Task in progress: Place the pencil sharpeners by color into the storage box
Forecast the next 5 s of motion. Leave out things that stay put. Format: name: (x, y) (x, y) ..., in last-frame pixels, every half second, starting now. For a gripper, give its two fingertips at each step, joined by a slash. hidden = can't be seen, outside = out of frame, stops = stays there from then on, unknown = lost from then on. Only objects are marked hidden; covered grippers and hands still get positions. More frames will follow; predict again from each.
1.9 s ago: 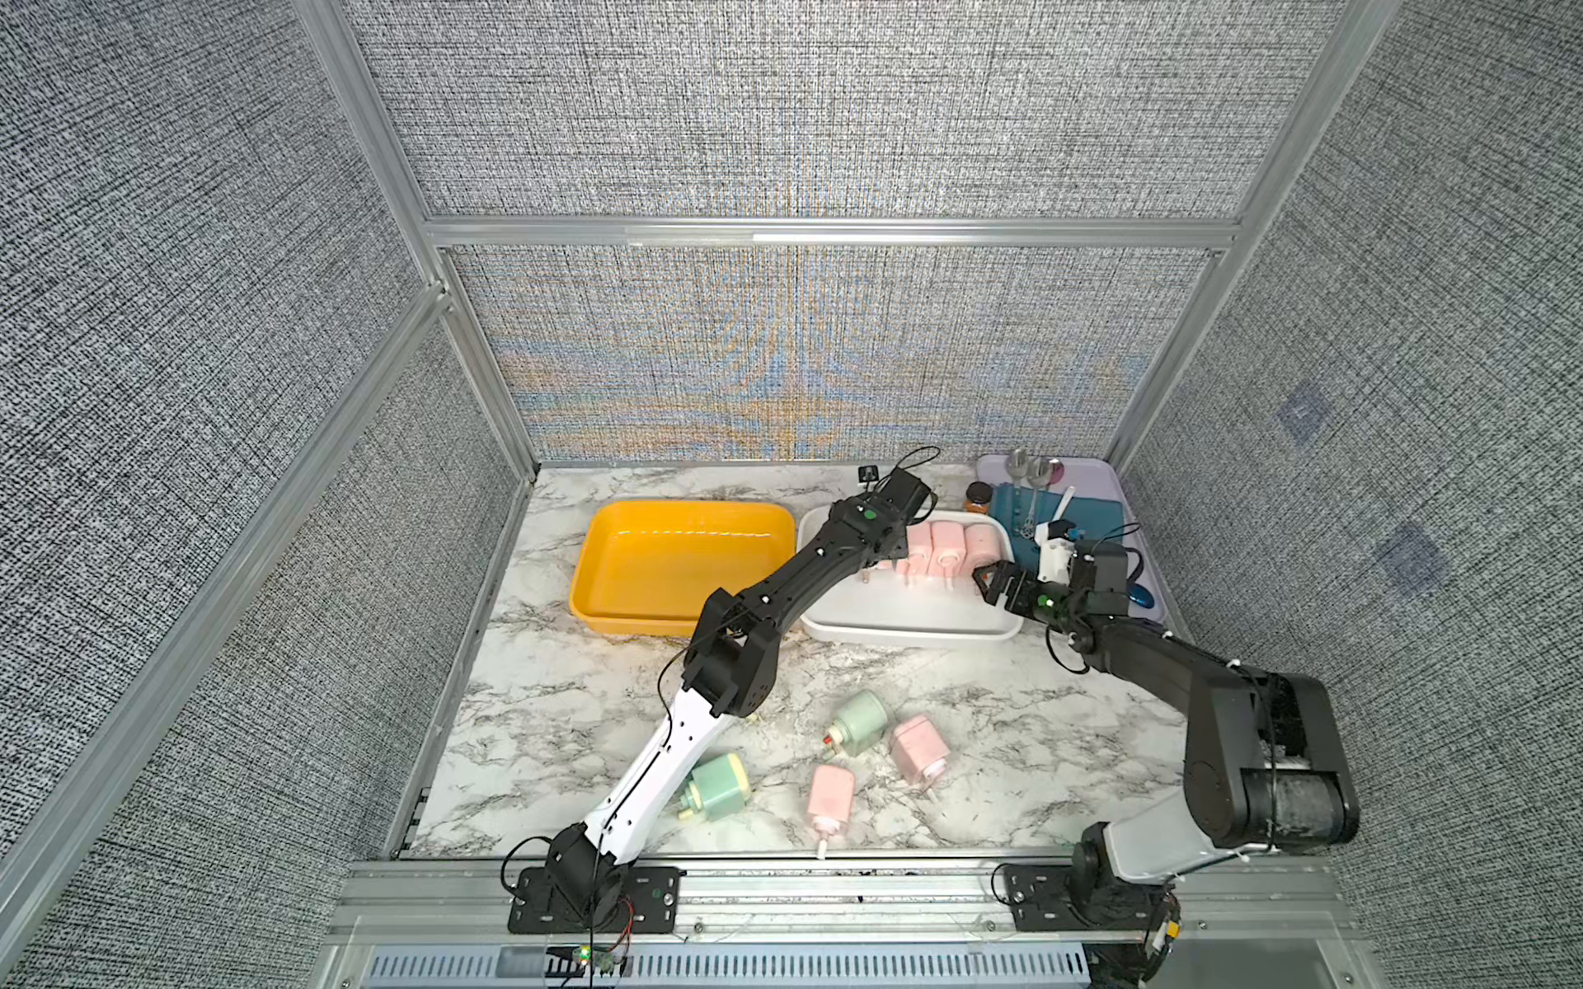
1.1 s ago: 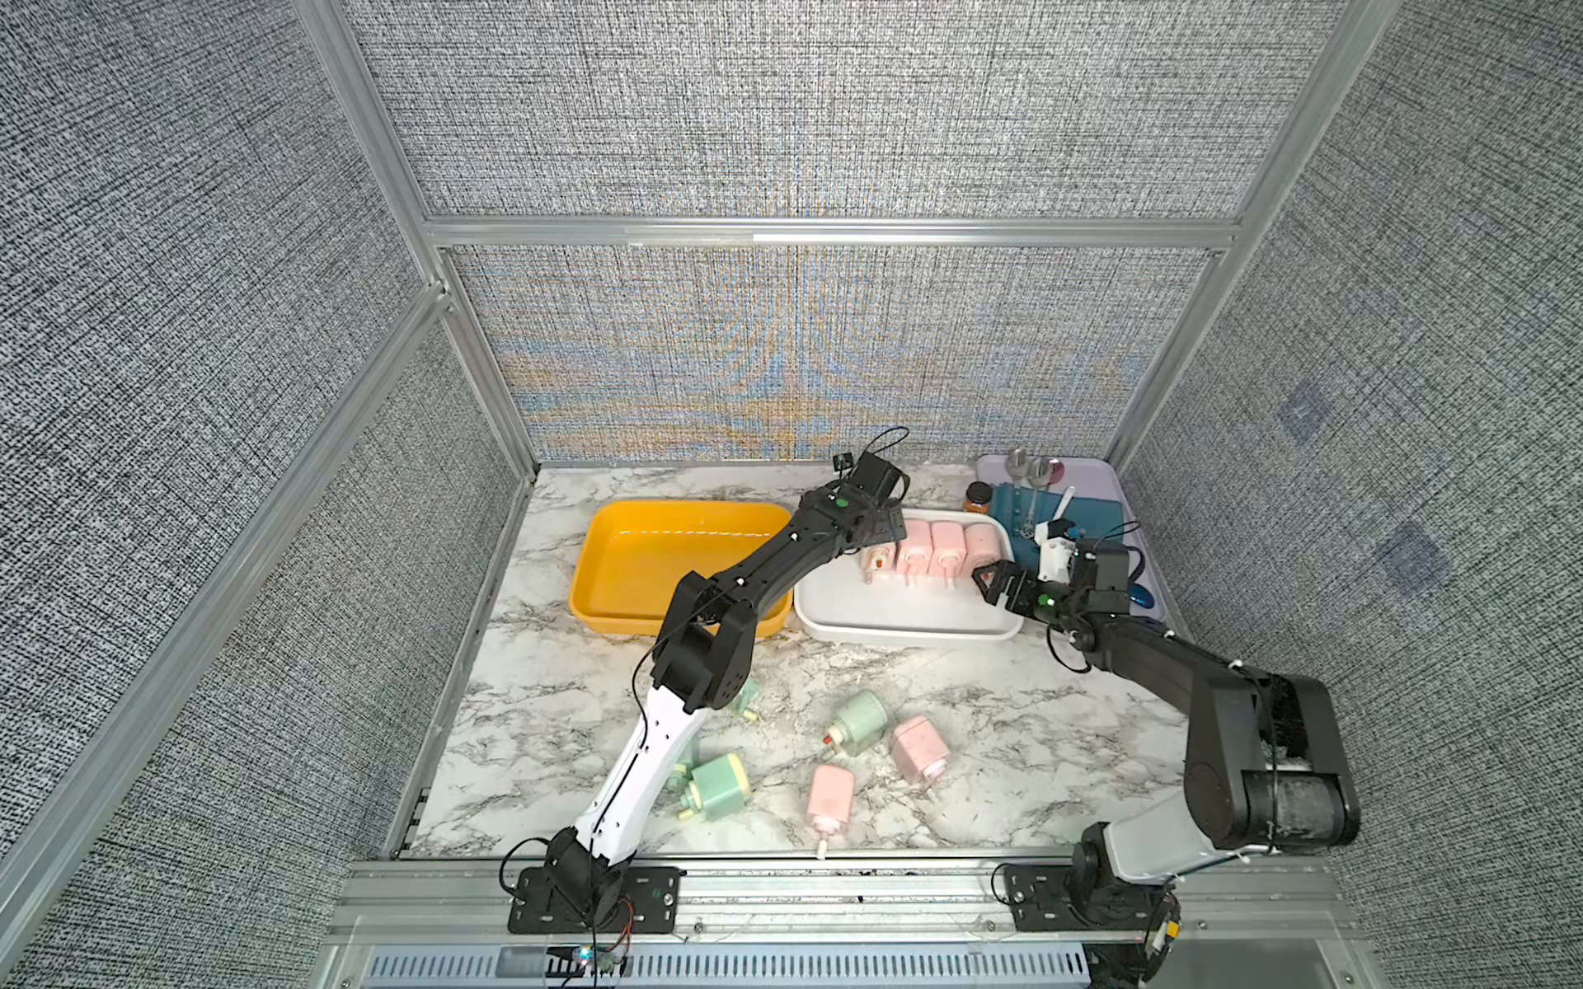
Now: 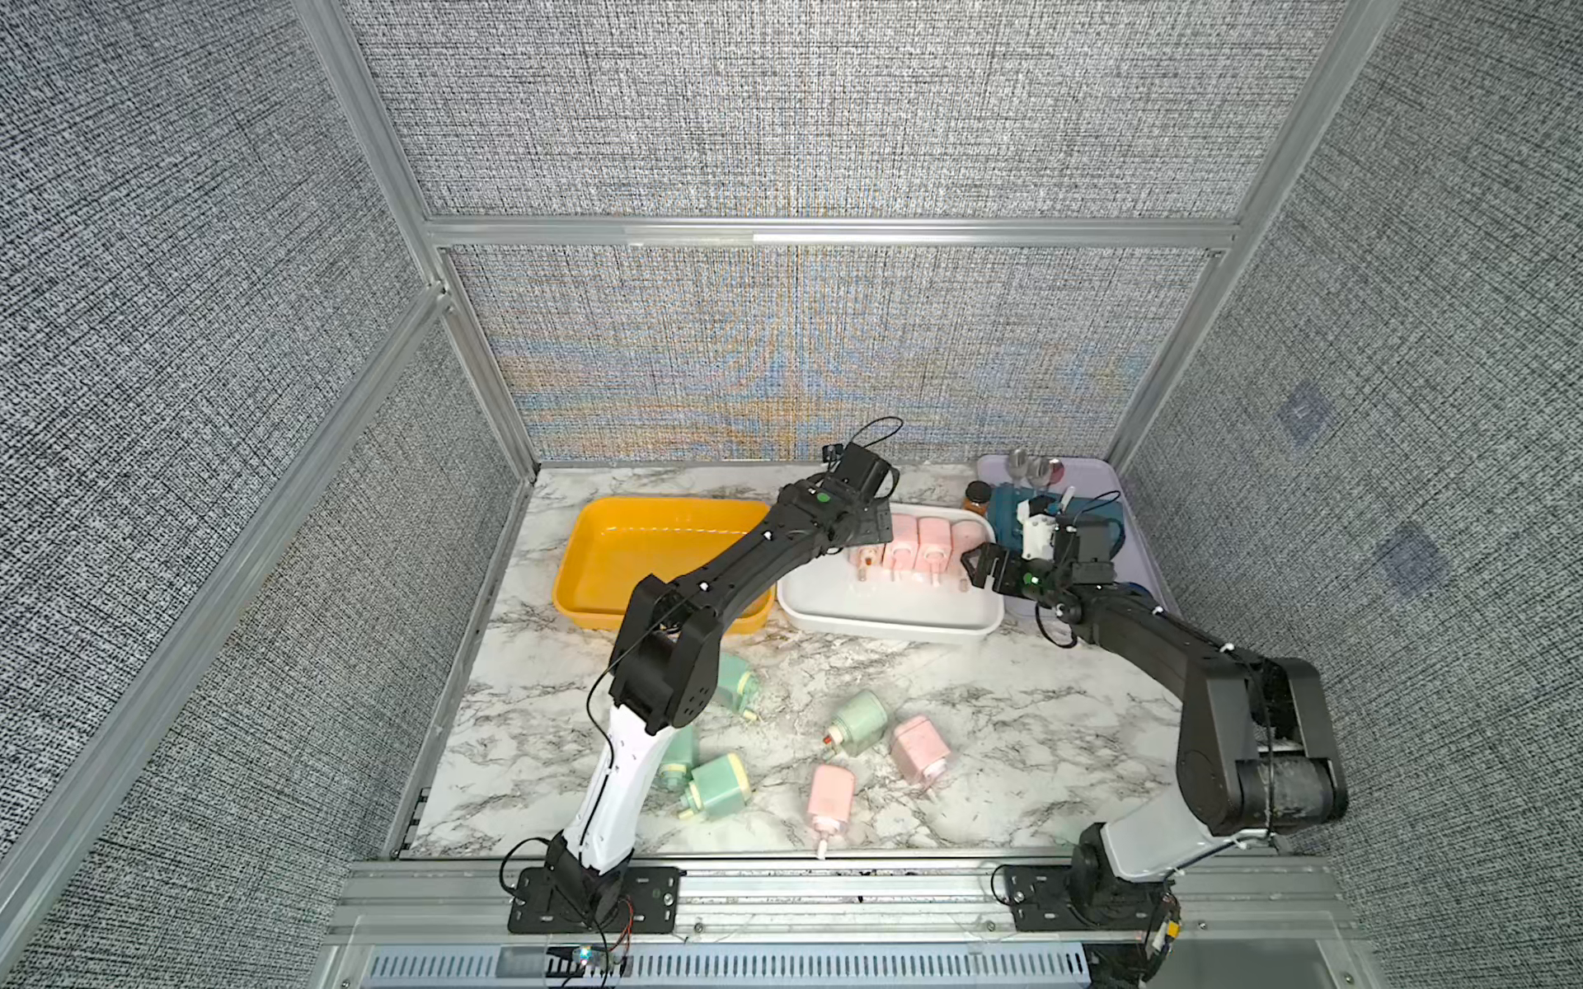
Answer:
robot's left gripper: (818, 529)/(876, 522) (757, 572)/(814, 574) (765, 586)/(797, 588) (775, 600)/(802, 601) (773, 593)/(810, 592) (760, 581)/(820, 581) (757, 578)/(817, 578) (753, 580)/(812, 576) (736, 591)/(793, 580) stops
robot's right gripper: (963, 556)/(1011, 566) (956, 565)/(1008, 571) (937, 593)/(991, 593) (917, 666)/(969, 659) (893, 732)/(941, 712) (893, 754)/(943, 732) (906, 749)/(940, 735) (913, 697)/(950, 686) (887, 574)/(923, 564) (830, 521)/(863, 513) (816, 525)/(848, 524)

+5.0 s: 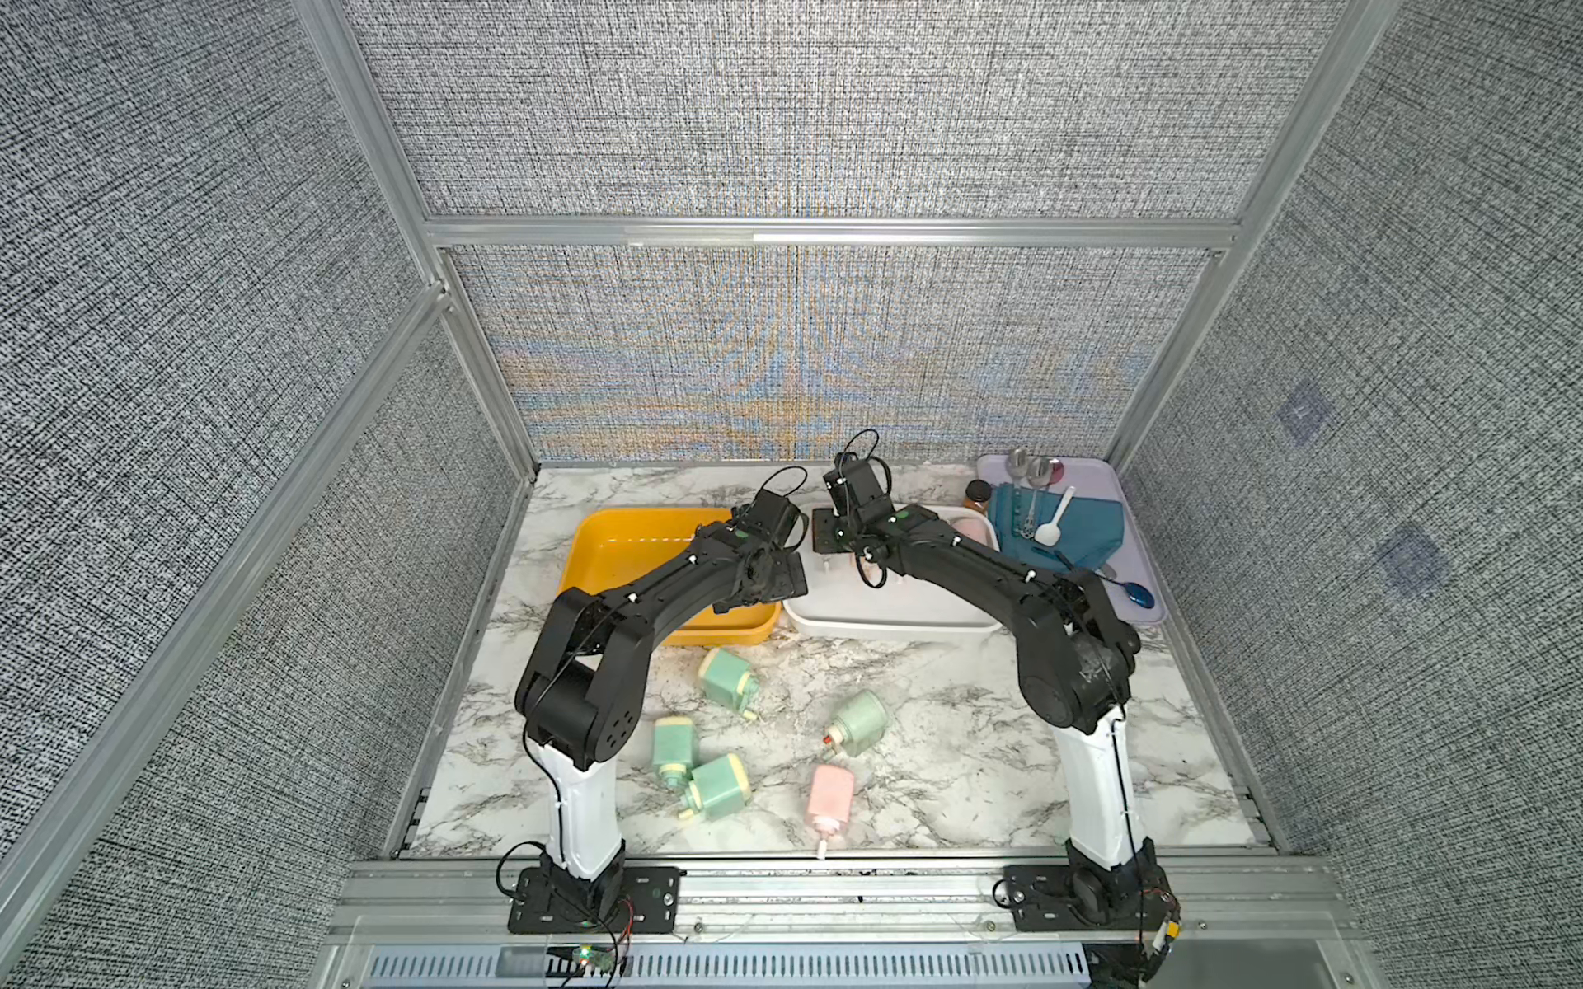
robot's left gripper: (734, 597)/(791, 584) (733, 604)/(789, 591) (733, 603)/(789, 590) (732, 603)/(789, 589) (732, 604)/(788, 591) (733, 594)/(791, 582) (728, 602)/(787, 593) (760, 644)/(825, 660) (796, 732)/(858, 768) (807, 764)/(865, 796) (817, 775)/(859, 795)
robot's right gripper: (816, 525)/(848, 524) (813, 525)/(845, 527) (816, 527)/(850, 529) (822, 528)/(851, 528) (821, 530)/(852, 530) (818, 521)/(859, 520) (839, 537)/(893, 541) (881, 589)/(941, 589) (908, 601)/(970, 608) stops

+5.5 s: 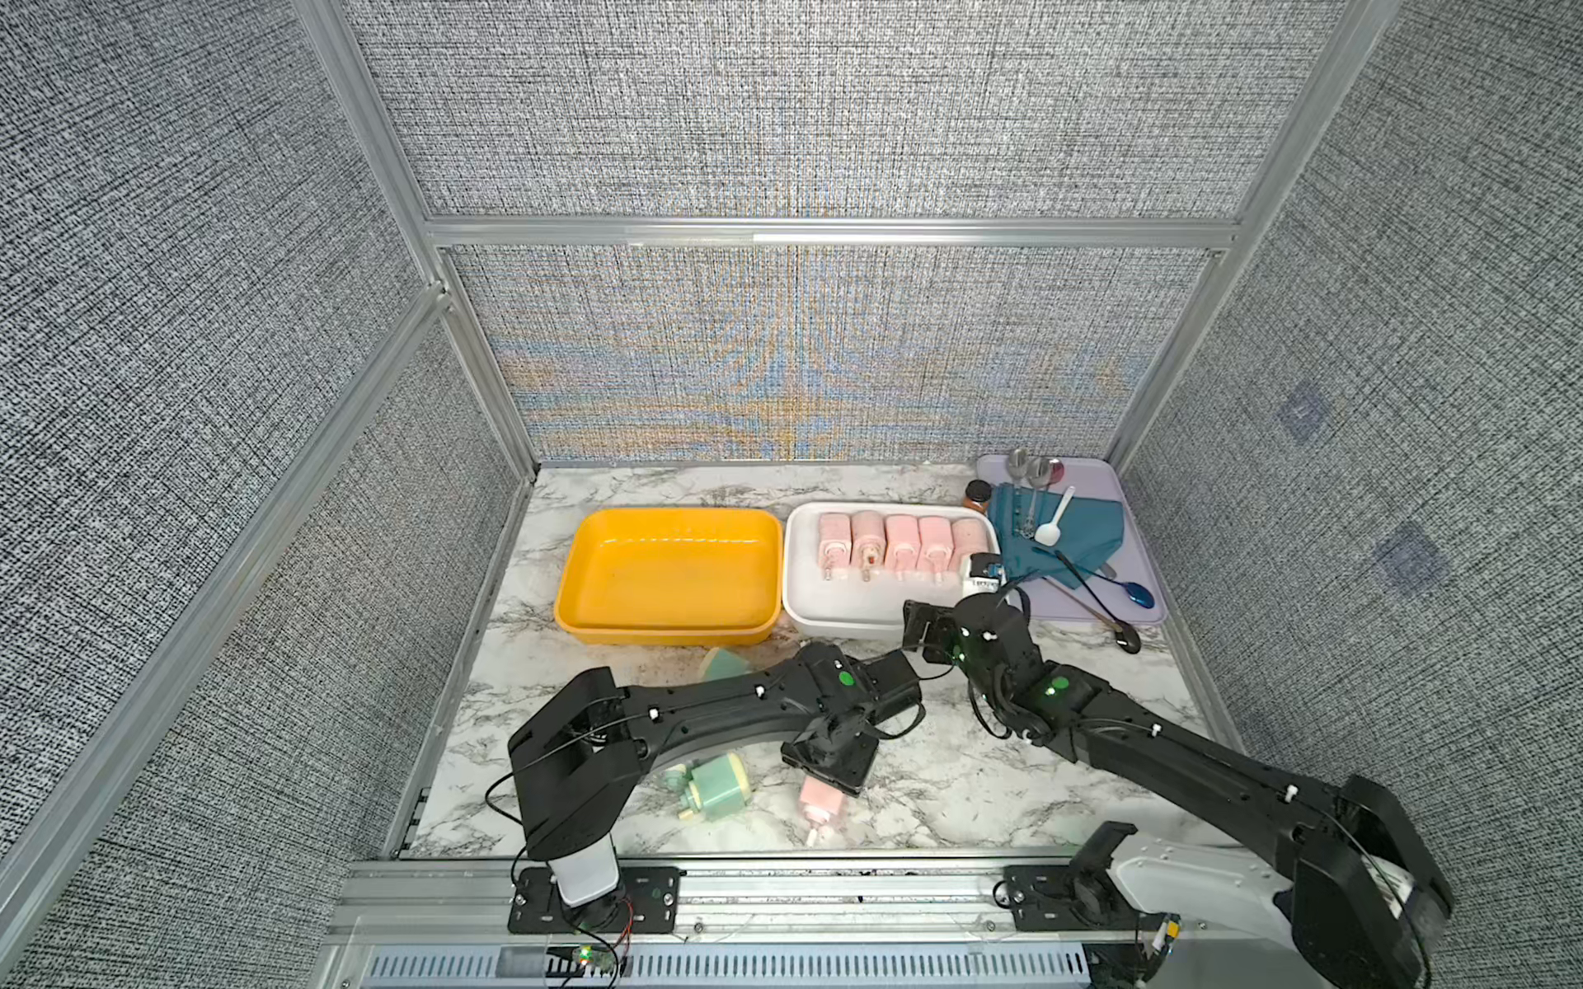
pink pencil sharpener: (824, 794) (787, 746) (783, 672) (787, 624) (783, 616) (786, 616) (789, 613) (789, 611) (805, 596) (847, 564) (868, 557)
robot's left gripper: (812, 765)/(849, 782) (763, 727)/(803, 735) (765, 650)/(805, 646) (751, 608)/(783, 583) (756, 625)/(775, 589) (761, 625)/(778, 587) (766, 623)/(781, 585) (769, 624)/(783, 586) (759, 622)/(786, 561) (704, 584)/(763, 547) (704, 575)/(769, 552)
robot's right gripper: (906, 605)/(968, 611) (898, 597)/(960, 596) (879, 581)/(939, 561) (852, 615)/(897, 561) (807, 637)/(830, 570) (794, 651)/(804, 586) (788, 642)/(796, 590) (790, 631)/(797, 595) (807, 617)/(813, 579) (851, 581)/(860, 546) (871, 579)/(873, 546)

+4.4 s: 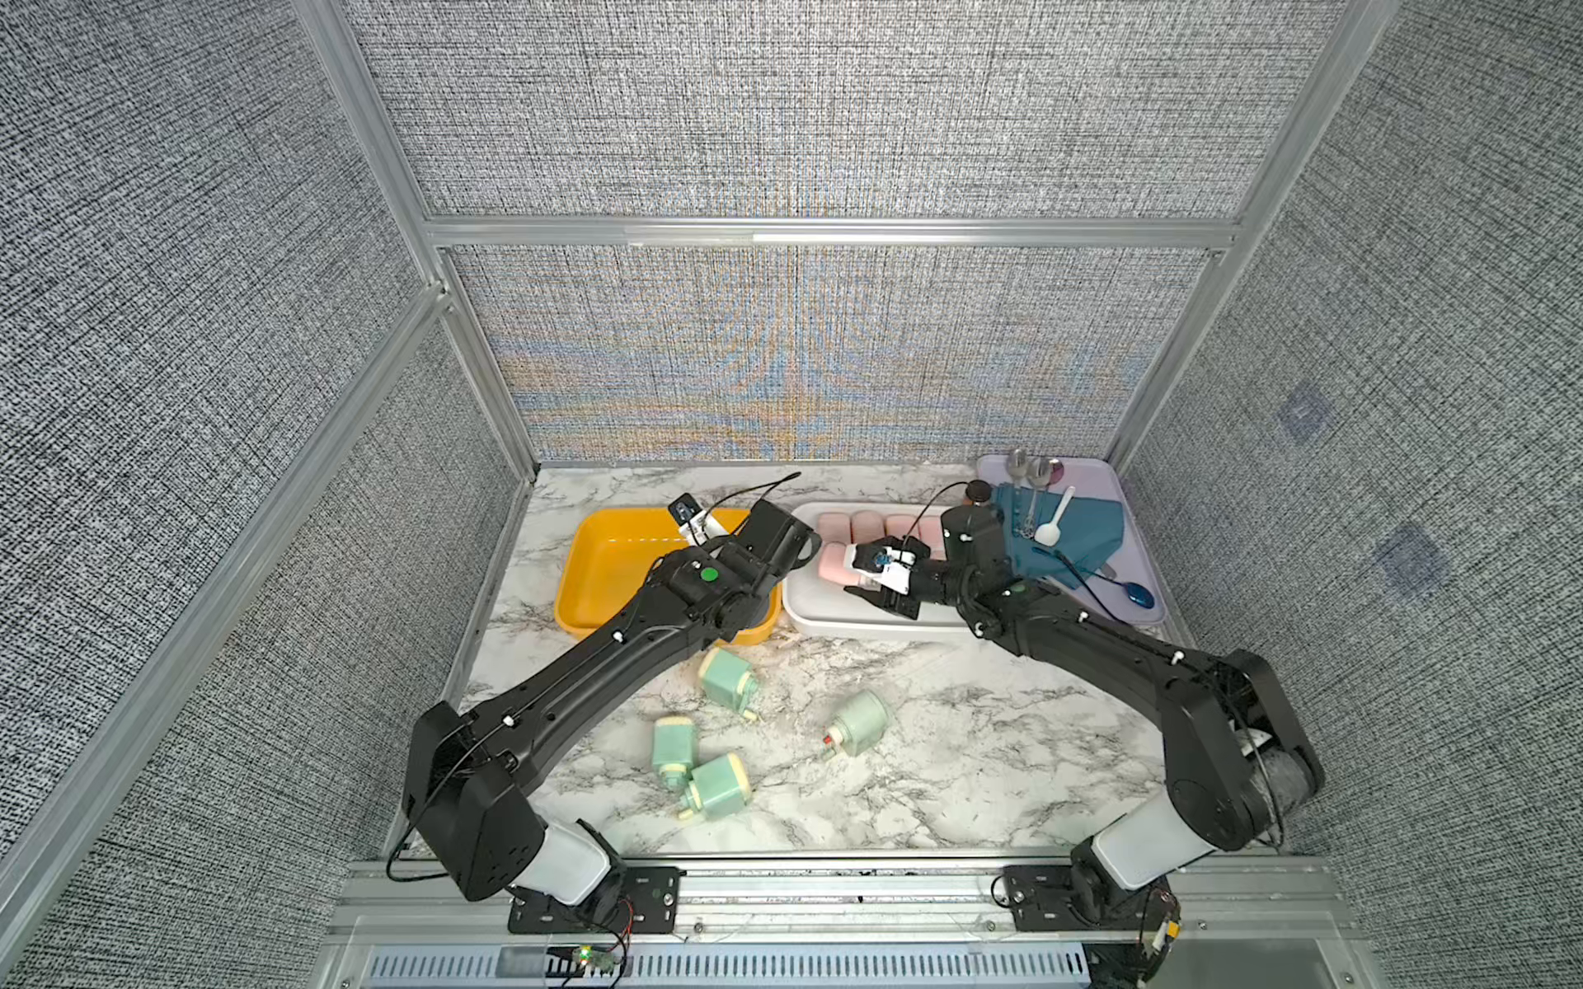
robot's left gripper: (708, 584)/(764, 543) (704, 577)/(769, 553) (702, 581)/(768, 562) (723, 576)/(790, 563) (720, 577)/(787, 564) (709, 588)/(776, 574) (696, 611)/(761, 591) (691, 628)/(755, 605) (688, 649)/(751, 621) (685, 669)/(746, 639) (709, 673)/(768, 643)
robot's right gripper: (846, 586)/(854, 551) (870, 572)/(874, 539) (858, 600)/(857, 569) (853, 604)/(851, 574) (858, 609)/(856, 570) (861, 605)/(859, 568) (863, 604)/(862, 569) (865, 605)/(867, 569) (867, 601)/(872, 556) (868, 590)/(896, 531) (897, 546)/(947, 516)

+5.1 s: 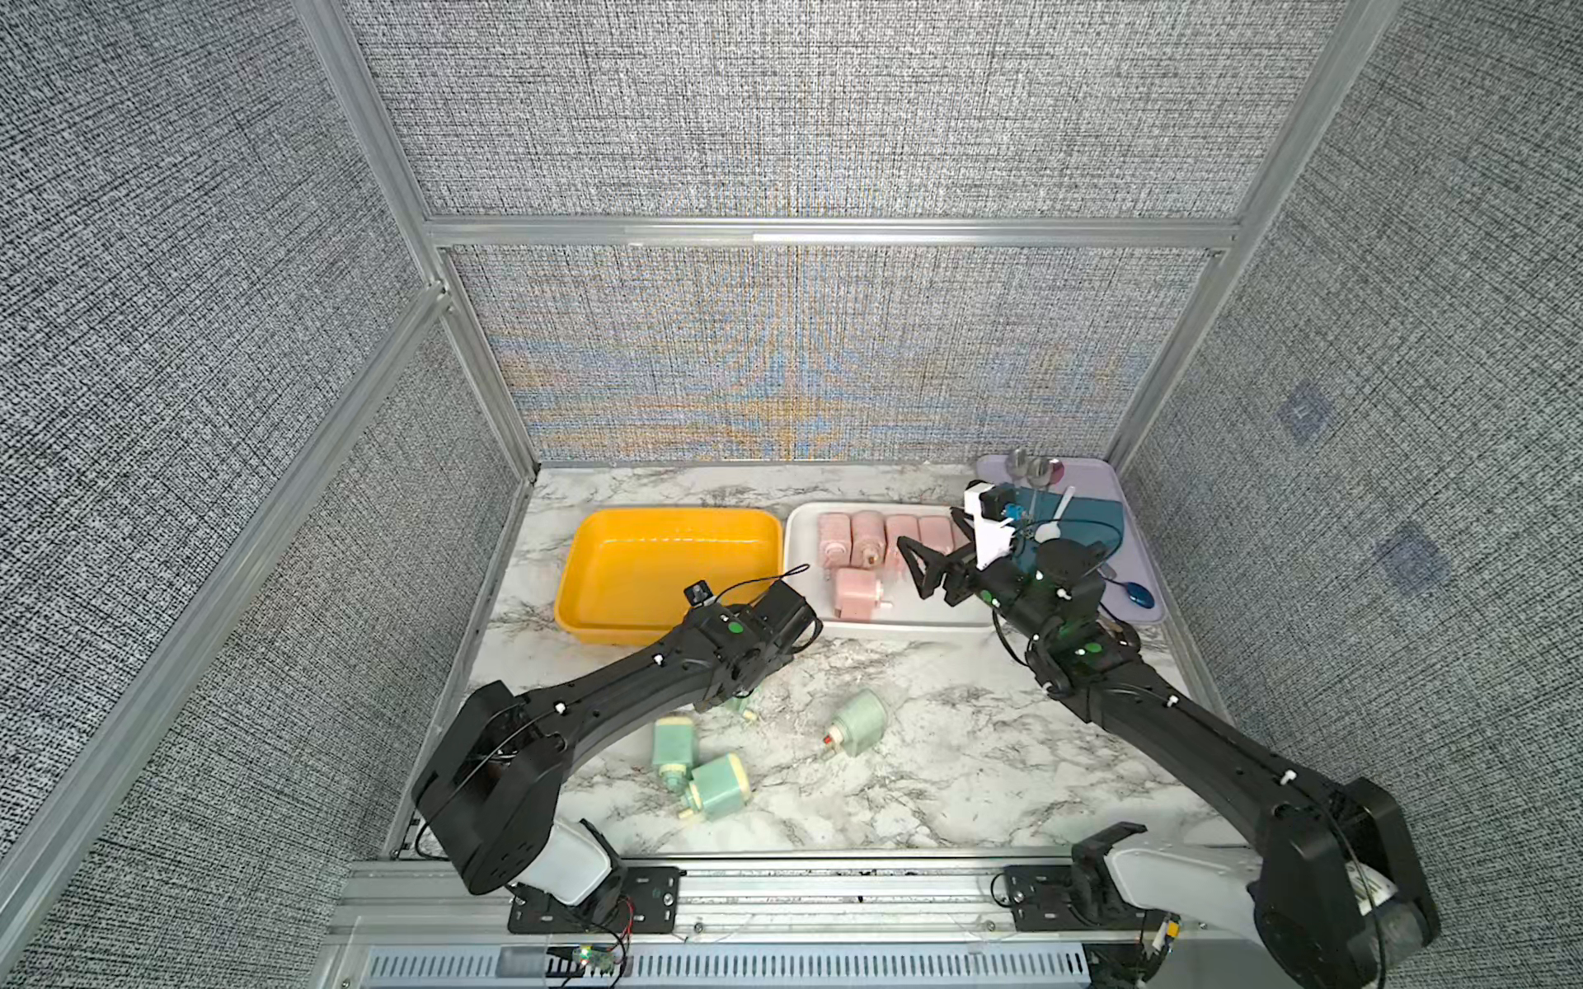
robot's left gripper: (704, 682)/(762, 649) (708, 691)/(760, 654) (706, 698)/(748, 674) (712, 692)/(757, 679) (701, 695)/(753, 679) (708, 697)/(757, 683) (699, 695)/(756, 681) (700, 688)/(759, 664) (711, 690)/(751, 671) (719, 687)/(754, 675) (722, 665)/(760, 655)

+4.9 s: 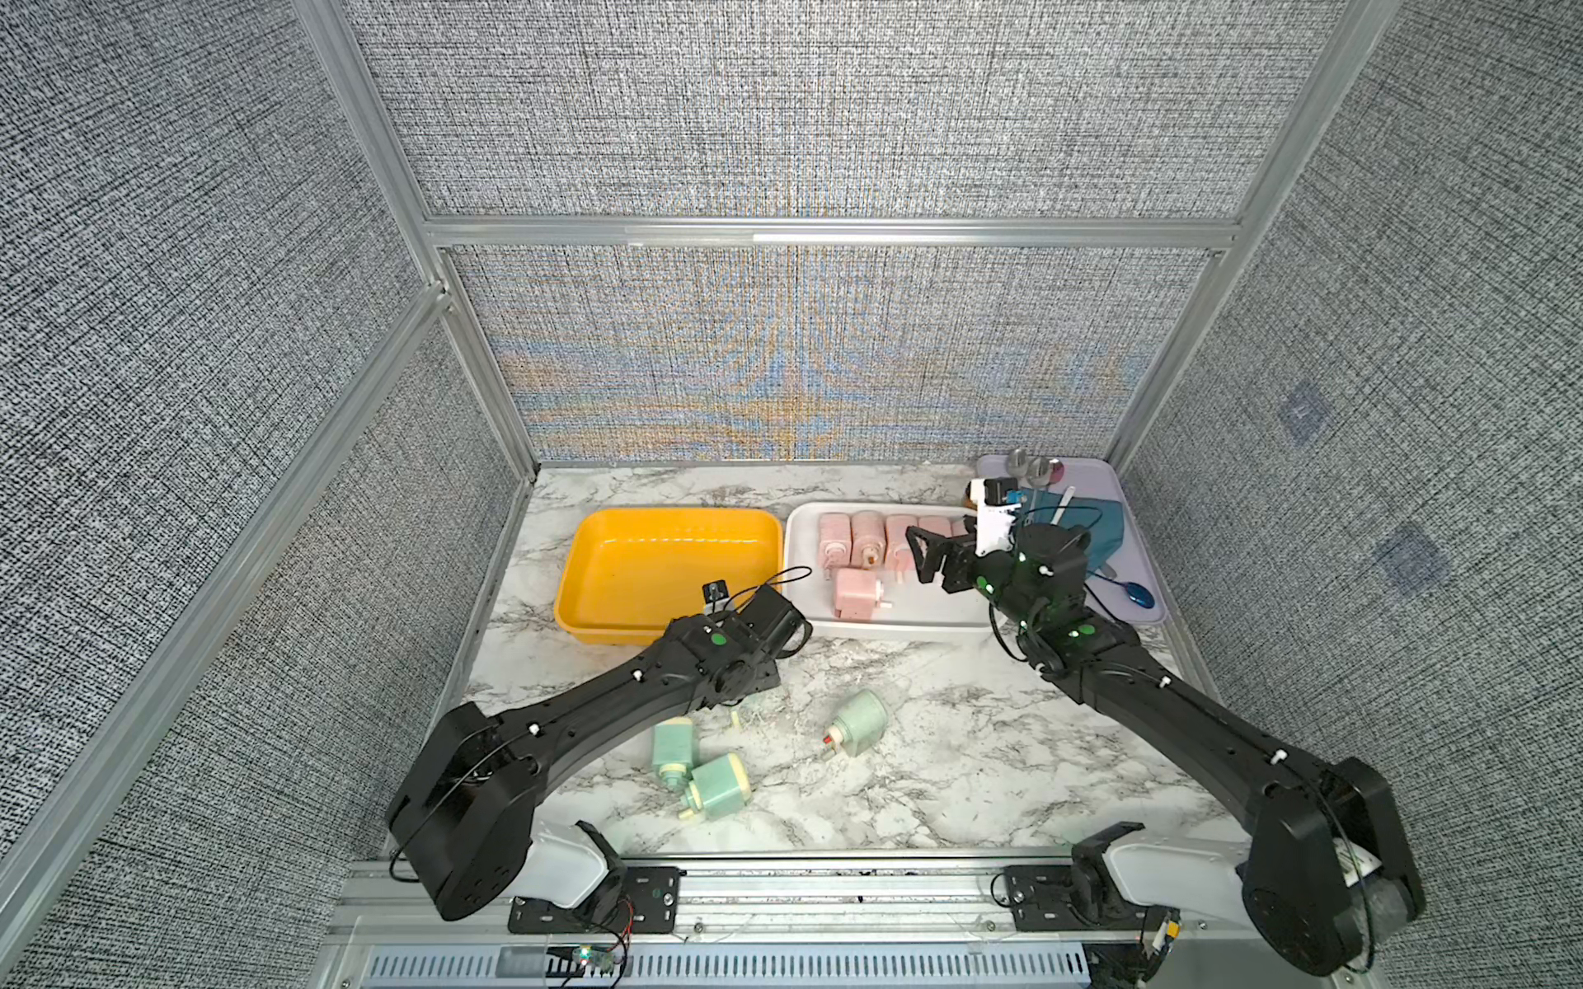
green pencil sharpener: (735, 682) hidden (727, 534) (735, 546) (743, 570) (752, 576) (754, 576) (754, 576) hidden (754, 569) (754, 569)
robot's left gripper: (722, 675)/(759, 665) (717, 590)/(757, 583) (716, 529)/(753, 526) (722, 528)/(756, 526) (729, 564)/(761, 564) (741, 568)/(773, 567) (735, 566)/(776, 564) (719, 556)/(776, 553) (737, 558)/(799, 562) (755, 605)/(814, 628) (797, 638)/(845, 679)
robot's right gripper: (909, 529)/(964, 520) (930, 538)/(986, 542) (949, 532)/(1005, 542) (957, 545)/(1013, 555) (951, 551)/(1007, 557) (947, 552)/(1002, 559) (948, 549)/(1004, 557) (952, 559)/(1010, 565) (972, 570)/(1031, 582) (963, 591)/(1020, 601) (954, 612)/(1009, 620)

